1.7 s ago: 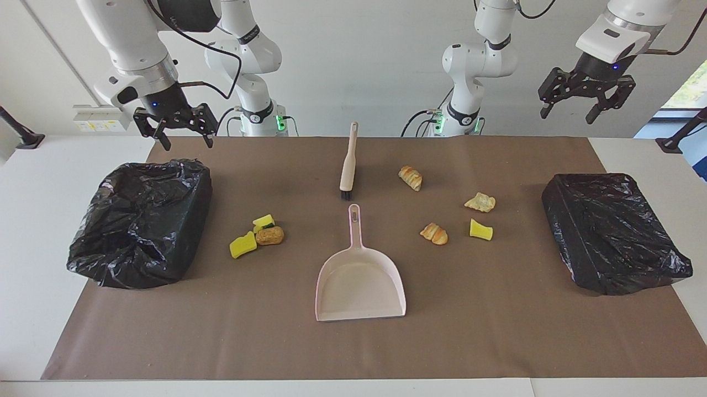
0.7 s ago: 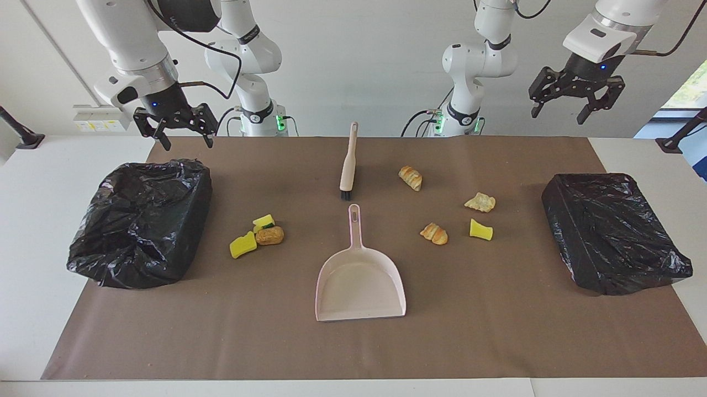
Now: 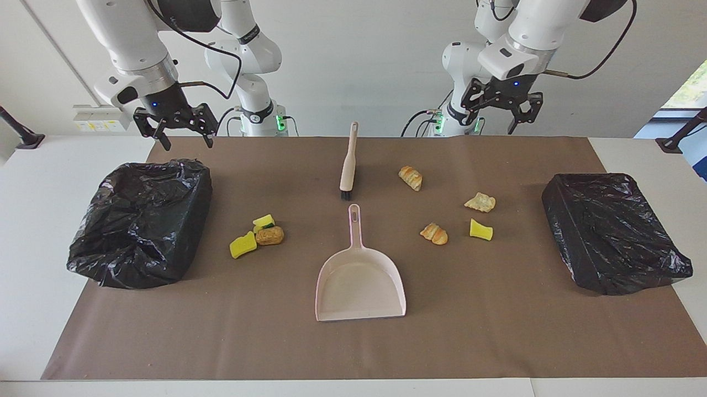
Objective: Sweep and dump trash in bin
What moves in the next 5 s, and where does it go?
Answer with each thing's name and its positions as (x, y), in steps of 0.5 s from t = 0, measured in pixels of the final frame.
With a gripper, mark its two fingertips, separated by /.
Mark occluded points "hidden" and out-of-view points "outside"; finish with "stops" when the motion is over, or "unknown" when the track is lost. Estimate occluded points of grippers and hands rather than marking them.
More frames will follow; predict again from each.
hand brush with black bristles: (349, 167) (349, 167) (349, 167) (349, 167) (349, 167) (349, 167) (349, 168) (365, 175) (405, 190) (451, 206) (511, 215)
robot's left gripper: (471, 123)/(509, 131) (400, 139)/(432, 146) (359, 141)/(386, 147) (345, 141)/(371, 147) (341, 137)/(365, 142) (343, 140)/(363, 144) (350, 144)/(357, 145) (360, 148)/(367, 148) (396, 161)/(403, 161) (438, 174)/(447, 174) (492, 185)/(500, 184)
robot's right gripper: (171, 148)/(210, 146) (170, 148)/(209, 146) (162, 147)/(201, 146) (157, 148)/(196, 147) (162, 146)/(201, 145) (173, 148)/(212, 146) (211, 199)/(248, 199) (275, 227)/(309, 227) (315, 221)/(347, 221) (332, 220)/(363, 219) (332, 228)/(363, 224)

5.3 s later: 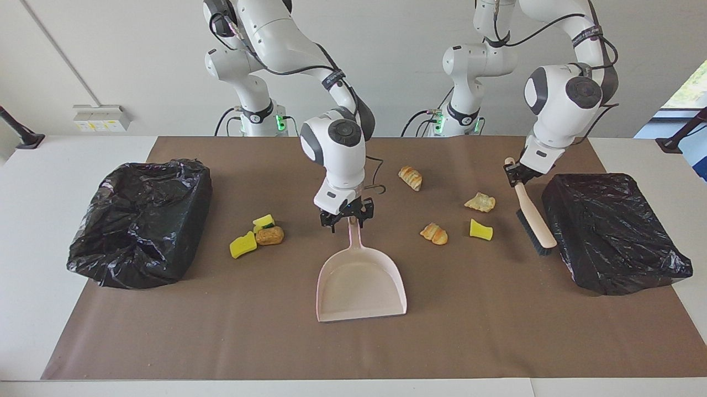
pink dustpan: (360, 278) (361, 281) (358, 256) (363, 211) (371, 203) (372, 205) (372, 205) (371, 206) (357, 210) stops
hand brush with black bristles: (532, 214) (532, 214) (539, 216) (523, 215) (486, 209) (446, 206) (408, 198) (413, 189) (453, 186) (466, 184) (444, 187)
small croissant: (434, 234) (434, 234) (434, 234) (434, 234) (432, 234) (415, 232) (374, 224) (366, 221) (351, 225) stops
pale pastry piece: (481, 203) (481, 203) (481, 203) (478, 202) (463, 199) (441, 192) (441, 192) (441, 192) (441, 192) (438, 191) (428, 190)
yellow sponge piece: (481, 229) (481, 229) (481, 229) (481, 229) (473, 230) (435, 231) (392, 221) (385, 219) (371, 223) stops
robot's left gripper: (512, 185)/(520, 184) (515, 185)/(522, 184) (519, 189)/(526, 187) (510, 189)/(518, 188) (469, 181)/(477, 179) (434, 180)/(441, 179) (403, 170)/(410, 171) (405, 160)/(413, 161) (446, 160)/(453, 159) (453, 157)/(460, 155) (423, 166)/(429, 164)
robot's right gripper: (333, 230)/(360, 226) (337, 235)/(347, 232) (314, 222)/(322, 215) (314, 198)/(317, 189) (327, 197)/(329, 189) (330, 199)/(331, 191) (331, 198)/(332, 190) (329, 199)/(331, 191) (312, 205)/(313, 197) (308, 207)/(309, 199) (308, 207)/(308, 199)

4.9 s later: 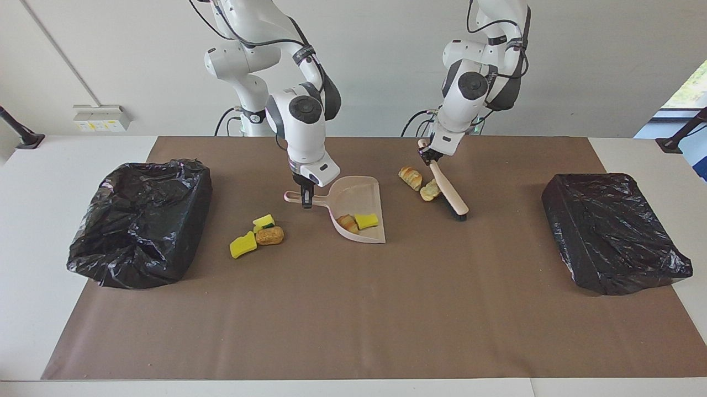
hand brush with black bristles: (446, 186) (422, 195) (397, 190) (382, 188) (387, 183) (408, 166) (417, 157) (407, 166) (399, 179) (400, 183) (410, 180)
striped bread roll: (410, 178) (405, 178) (405, 174) (405, 174) (405, 174) (405, 174) (405, 175) (402, 182) (394, 198) stops
pale pastry piece: (431, 190) (402, 191) (382, 185) (364, 184) (367, 189) stops
robot's left gripper: (427, 165)/(433, 162) (403, 172)/(409, 170) (382, 164)/(389, 163) (366, 161)/(373, 160) (376, 153)/(383, 152) (399, 134)/(406, 132) (396, 132)/(402, 128) (383, 147)/(389, 144) (372, 164)/(378, 161) (374, 157)/(381, 155) (400, 150)/(408, 148)

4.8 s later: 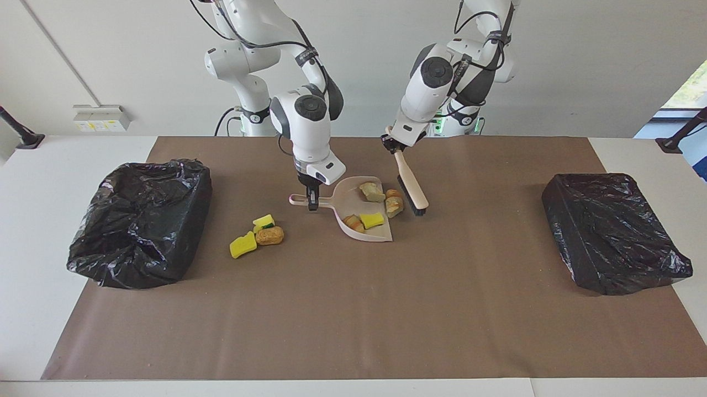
pink dustpan: (358, 207) (358, 207) (358, 207) (358, 207) (353, 209) (311, 220) (212, 220) (144, 211) (125, 197) (115, 195) (102, 189)
hand brush with black bristles: (409, 181) (412, 178) (409, 182) (404, 188) (415, 183) (415, 180) (394, 166) (378, 154) stops
striped bread roll: (393, 203) (393, 203) (388, 207) (380, 213) (373, 217) (333, 230) (231, 234) (165, 225) (163, 210) (172, 208) (172, 209)
small croissant: (353, 223) (353, 223) (353, 223) (353, 223) (346, 224) (298, 234) (194, 234) (127, 225) (122, 214) (134, 214) (143, 214)
pale pastry piece: (371, 192) (371, 192) (369, 192) (366, 192) (361, 194) (328, 204) (234, 205) (170, 197) (153, 185) stops
yellow sponge piece: (372, 221) (372, 221) (372, 222) (371, 225) (367, 228) (319, 242) (212, 244) (146, 234) (146, 221) (158, 222) (160, 226)
robot's left gripper: (395, 152)/(402, 150) (391, 155)/(398, 154) (369, 155)/(376, 155) (382, 161)/(389, 160) (402, 152)/(410, 151) (402, 150)/(410, 149) (379, 140)/(386, 139) (365, 131)/(372, 130) (362, 128)/(369, 127) (363, 131)/(370, 130) (360, 132)/(377, 130)
robot's right gripper: (313, 210)/(313, 202) (313, 210)/(312, 202) (313, 210)/(312, 202) (313, 210)/(312, 202) (308, 210)/(308, 202) (254, 207)/(258, 199) (139, 207)/(148, 199) (69, 185)/(77, 177) (60, 185)/(63, 175) (43, 184)/(45, 174) (18, 157)/(22, 148)

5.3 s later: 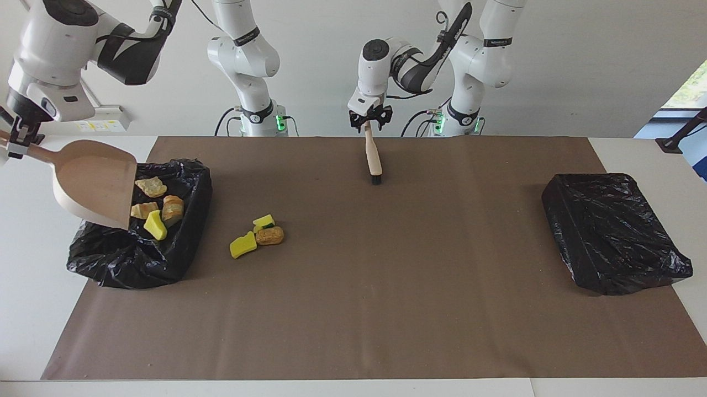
pink dustpan: (91, 180) (205, 185) (275, 211) (326, 242) (374, 266) (383, 272) stops
robot's left gripper: (359, 136)/(383, 133) (373, 154)/(400, 154) (422, 160)/(455, 164) (490, 150)/(528, 157) (529, 135)/(571, 141) (543, 136)/(585, 143) (543, 136)/(585, 142) (539, 135)/(580, 141) (516, 137)/(558, 146) (441, 174)/(478, 186) (390, 203)/(423, 214)
robot's right gripper: (26, 144)/(31, 135) (139, 161)/(145, 152) (232, 183)/(240, 176) (305, 204)/(315, 200) (362, 219)/(373, 217) (370, 226)/(384, 226) (358, 203)/(389, 202) (353, 147)/(382, 143) (354, 127)/(380, 123) stops

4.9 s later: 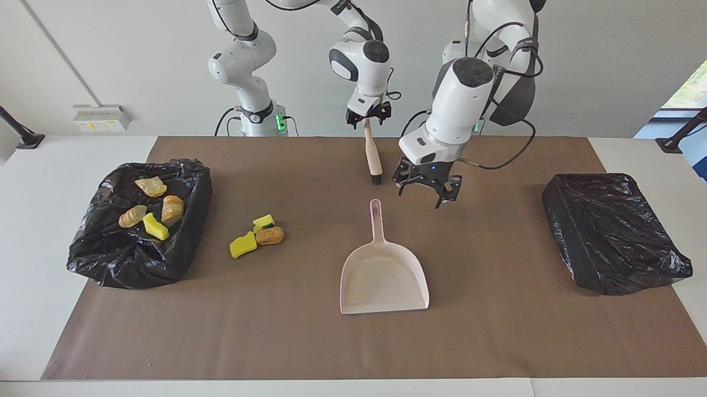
pink dustpan: (383, 272) (383, 272) (383, 272) (383, 273) (383, 275) (393, 267) (390, 251) (387, 239) (388, 234) (387, 230) (384, 227)
hand brush with black bristles: (372, 152) (372, 152) (373, 151) (346, 153) (293, 171) (229, 205) (224, 228) (245, 218) (266, 210) (263, 204) (272, 200)
yellow sponge piece: (243, 245) (243, 245) (243, 245) (243, 245) (243, 245) (243, 245) (244, 245) (259, 236) (284, 228) stops
yellow and green sponge piece: (263, 223) (263, 223) (263, 223) (263, 223) (263, 223) (263, 223) (264, 223) (281, 217) (310, 210) stops
brown bread nugget: (270, 235) (270, 235) (270, 235) (270, 235) (270, 235) (270, 235) (270, 235) (283, 230) (309, 225) stops
robot's left gripper: (404, 194)/(438, 206) (371, 219)/(402, 228) (366, 224)/(396, 230) (369, 232)/(391, 235) (382, 238)/(393, 239) (410, 228)/(420, 232) (421, 226)/(427, 234) (420, 220)/(424, 228) (422, 216)/(425, 224) stops
robot's right gripper: (356, 128)/(380, 124) (361, 129)/(373, 126) (362, 128)/(369, 127) (332, 124)/(340, 123) (282, 139)/(290, 138) (222, 172)/(231, 171) (219, 194)/(228, 193) (240, 185)/(248, 184) (260, 176)/(269, 175) (239, 164)/(248, 164) (282, 167)/(290, 167)

